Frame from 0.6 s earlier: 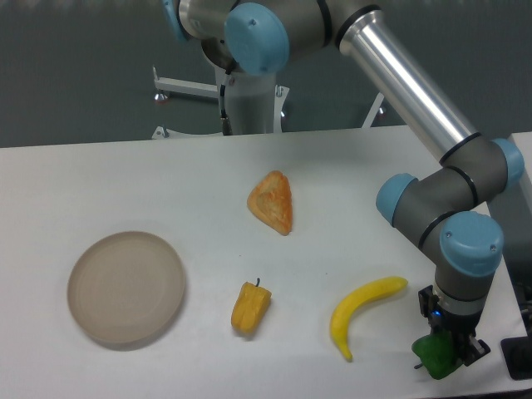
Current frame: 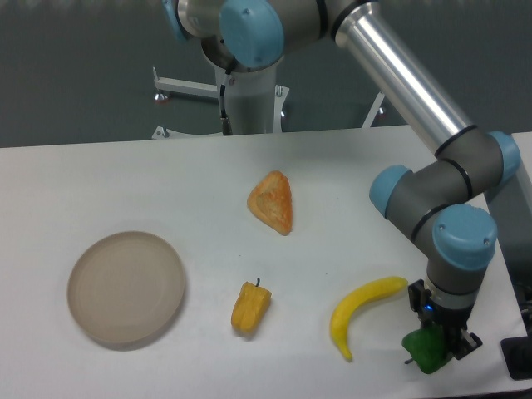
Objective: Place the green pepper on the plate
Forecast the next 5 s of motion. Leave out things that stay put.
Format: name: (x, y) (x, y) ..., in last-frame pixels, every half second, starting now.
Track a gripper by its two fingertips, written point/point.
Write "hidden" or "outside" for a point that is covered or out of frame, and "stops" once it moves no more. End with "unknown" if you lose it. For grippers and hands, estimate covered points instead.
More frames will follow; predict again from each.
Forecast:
green pepper: (427, 348) (358, 326) (289, 305) (227, 287) (191, 286) (154, 285) (125, 283) stops
gripper: (445, 352)/(430, 335) (403, 317)/(386, 303) (310, 287)/(293, 276) (230, 280)/(213, 271) (164, 273)/(147, 264) (140, 279)/(123, 270) (139, 281)/(123, 272) (139, 282)/(122, 272) (142, 283)/(117, 269) (148, 283)/(110, 261) (202, 280)/(158, 263)

